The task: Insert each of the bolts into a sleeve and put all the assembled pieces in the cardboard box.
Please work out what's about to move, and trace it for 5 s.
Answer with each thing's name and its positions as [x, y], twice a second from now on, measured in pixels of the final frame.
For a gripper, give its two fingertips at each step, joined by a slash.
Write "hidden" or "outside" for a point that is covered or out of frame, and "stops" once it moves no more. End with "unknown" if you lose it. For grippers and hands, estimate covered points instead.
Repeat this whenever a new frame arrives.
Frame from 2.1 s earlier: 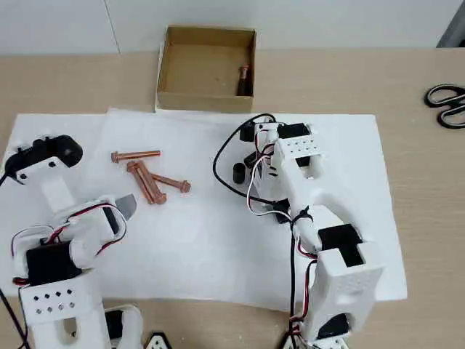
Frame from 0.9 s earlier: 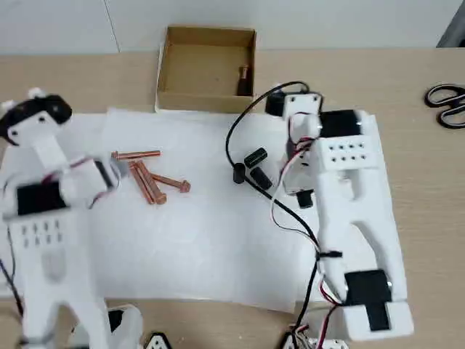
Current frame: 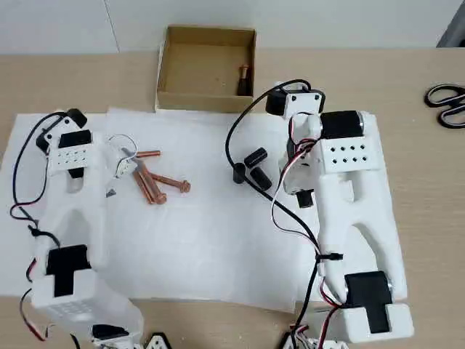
copper bolt: [141, 182] [141, 182] [141, 182] [141, 182] [141, 185] [140, 185] [147, 156] [147, 147] [157, 142] [182, 141] [206, 141]
copper bolt: [150, 182] [150, 182] [154, 182] [156, 180] [156, 181] [147, 188] [143, 189] [143, 189] [143, 189] hidden hidden
black sleeve: hidden hidden hidden hidden hidden hidden hidden hidden [294, 167] [289, 178] [284, 188]
left gripper: [108, 195]/[135, 164] [109, 190]/[135, 164] [123, 185]/[145, 164] [124, 182]/[143, 166] [126, 184]/[139, 173] [126, 177]/[137, 169] [139, 145]/[150, 141] [140, 135]/[154, 133] [151, 129]/[166, 129] [175, 130]/[191, 130] [199, 131]/[216, 132]
right gripper: [289, 161]/[302, 159] [289, 161]/[302, 159] [288, 167]/[302, 165] [288, 167]/[302, 165] [288, 167]/[302, 165] [288, 167]/[302, 165] [288, 167]/[302, 165] [285, 166]/[303, 161] [281, 169]/[302, 161] [276, 178]/[297, 170] [272, 188]/[291, 179]

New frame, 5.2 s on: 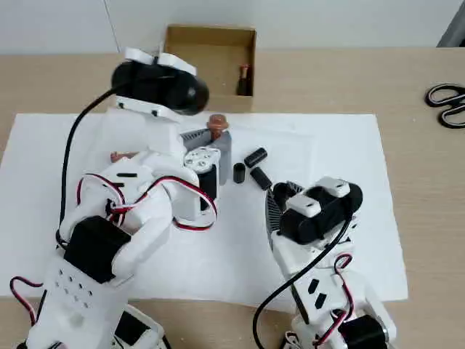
copper bolt: [216, 141] [225, 147] [235, 152] [243, 156] [249, 160] [252, 165] [253, 172] [254, 187] [254, 196] [255, 203] [268, 200]
black sleeve: [282, 193] [275, 195] [267, 198] [263, 200] [260, 202] hidden hidden hidden hidden hidden [272, 203]
left gripper: [209, 132]/[226, 132] [219, 137]/[236, 137] [229, 142]/[246, 142] [237, 147]/[254, 147] [243, 150]/[260, 151] [246, 155]/[263, 156] [246, 163]/[264, 165] [247, 180]/[264, 184] [247, 190]/[264, 194] [229, 183]/[269, 195] [138, 193]/[184, 195]
right gripper: [270, 191]/[289, 182] [262, 194]/[282, 186] [255, 196]/[274, 189] [252, 198]/[270, 190] [249, 202]/[267, 192] [247, 204]/[265, 194] [247, 205]/[264, 195] [247, 206]/[265, 196] [246, 208]/[265, 197] [247, 208]/[265, 198] [258, 198]/[277, 192]

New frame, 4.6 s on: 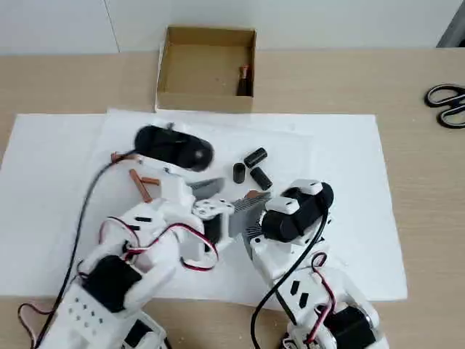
copper bolt: [256, 204] [274, 196] [303, 148] [277, 65] [238, 56] [232, 64] [226, 73] [220, 80] stops
black sleeve: hidden [274, 200] [304, 157] hidden hidden hidden hidden [224, 86] stops
left gripper: [224, 180]/[270, 195] [113, 197]/[157, 195] [84, 202]/[113, 193] stops
right gripper: [247, 209]/[265, 198] [264, 192]/[283, 187] [291, 138]/[314, 136] [267, 63]/[286, 59] [227, 57]/[245, 54] [223, 65]/[239, 62] [218, 69]/[238, 66] [222, 52]/[248, 50] [233, 66]/[256, 63] [246, 93]/[268, 88] [264, 118]/[286, 113]

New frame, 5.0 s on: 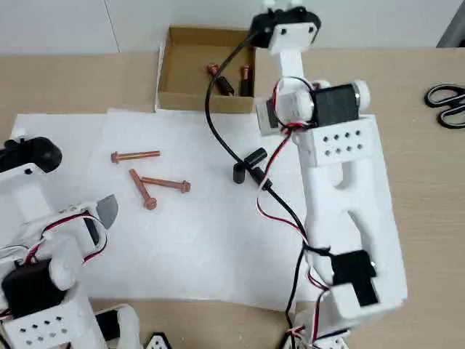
left gripper: [85, 203]/[114, 194] [85, 203]/[114, 194] [85, 203]/[114, 194] [85, 203]/[114, 194] [85, 203]/[114, 194] [85, 202]/[113, 193] [90, 189]/[118, 178] [116, 167]/[150, 156] [123, 167]/[158, 148] [126, 167]/[148, 151] [126, 161]/[138, 151]
right gripper: [264, 116]/[287, 111] [251, 144]/[273, 139] [245, 165]/[266, 159] [247, 178]/[266, 170] [252, 178]/[268, 171] [255, 168]/[269, 162] [261, 160]/[275, 154] [265, 161]/[280, 155] stops

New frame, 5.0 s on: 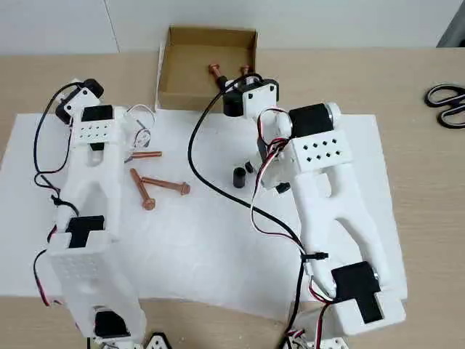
copper bolt: [137, 155] [137, 154] [136, 153] [138, 162] [145, 178] [145, 177] [145, 177] [145, 176] [147, 174] [152, 146] [158, 145]
left gripper: [126, 161]/[138, 151] [128, 163]/[138, 151] [129, 161]/[138, 151] [129, 149]/[139, 143] [130, 141]/[142, 136] [133, 154]/[149, 149] [136, 168]/[155, 161] [138, 176]/[155, 171] [140, 173]/[152, 170] [144, 139]/[156, 136] [149, 131]/[162, 129]
right gripper: [266, 161]/[280, 156] [266, 161]/[280, 156] [266, 161]/[280, 156] [266, 161]/[280, 156] [266, 163]/[280, 157] [266, 166]/[280, 160] [265, 169]/[280, 163] [265, 169]/[280, 163] [265, 169]/[280, 163] [263, 163]/[279, 157] [282, 156]/[301, 146]

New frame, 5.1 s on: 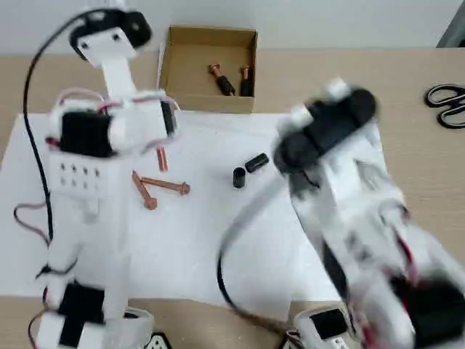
copper bolt: [159, 146] [158, 137] [199, 139] [225, 146] [230, 159] [236, 171] [241, 182] [243, 184] [244, 186] [246, 190] [250, 196]
left gripper: [150, 131]/[163, 129] [150, 128]/[169, 125] [192, 130]/[211, 127] [218, 137]/[238, 133] [223, 147]/[245, 143] [228, 157]/[252, 154] [233, 166]/[258, 163] [233, 169]/[259, 167] [234, 173]/[260, 172] [235, 175]/[262, 176] [240, 173]/[270, 180]
right gripper: [287, 154]/[307, 144] [297, 211]/[318, 202] [272, 189]/[292, 182] [248, 202]/[267, 193] [247, 204]/[266, 195] [247, 206]/[266, 196] stops

